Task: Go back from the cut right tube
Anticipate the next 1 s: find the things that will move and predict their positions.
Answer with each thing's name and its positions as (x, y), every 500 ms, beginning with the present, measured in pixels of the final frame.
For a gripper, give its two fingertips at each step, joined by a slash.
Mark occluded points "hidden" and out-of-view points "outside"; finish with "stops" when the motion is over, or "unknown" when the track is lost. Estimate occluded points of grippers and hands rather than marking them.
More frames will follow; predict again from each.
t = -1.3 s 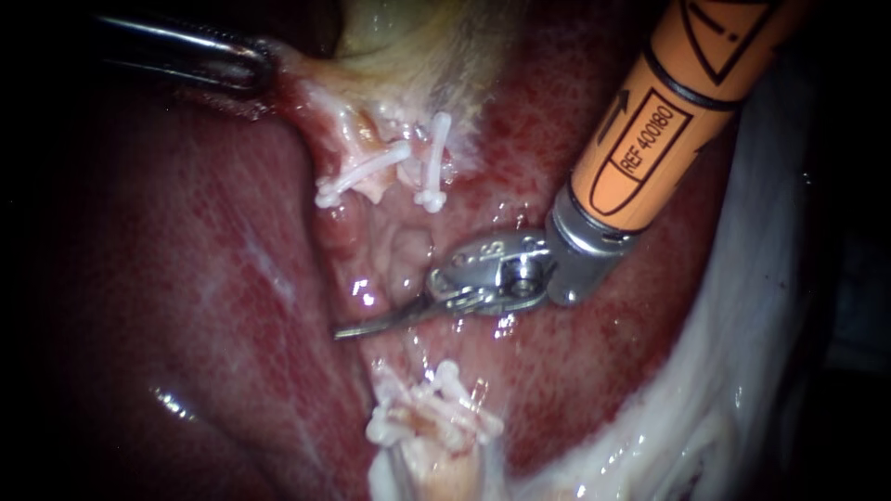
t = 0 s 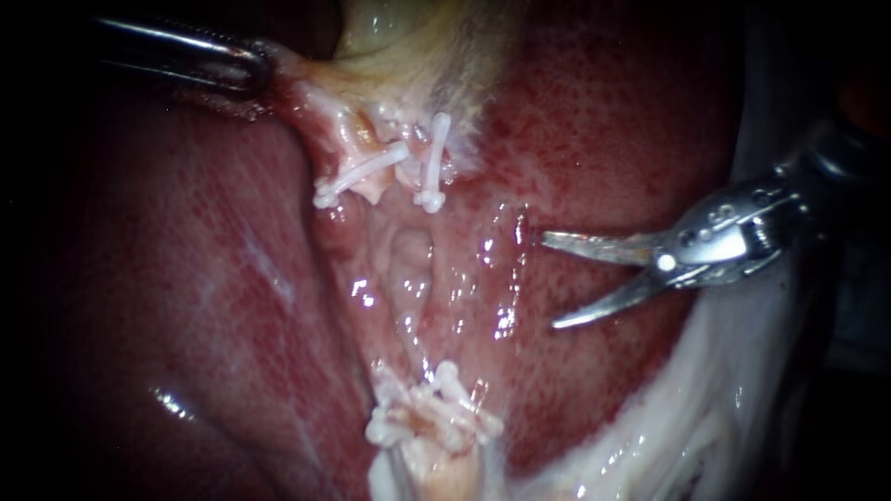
gallbladder with clipped tube stumps: (398, 81) (409, 89) (425, 100)
left gripper: (274, 64)/(274, 106) (290, 89)/(283, 128) (338, 139)/(324, 173)
right gripper: (539, 237)/(551, 326) (565, 238)/(572, 324) (567, 239)/(574, 324)

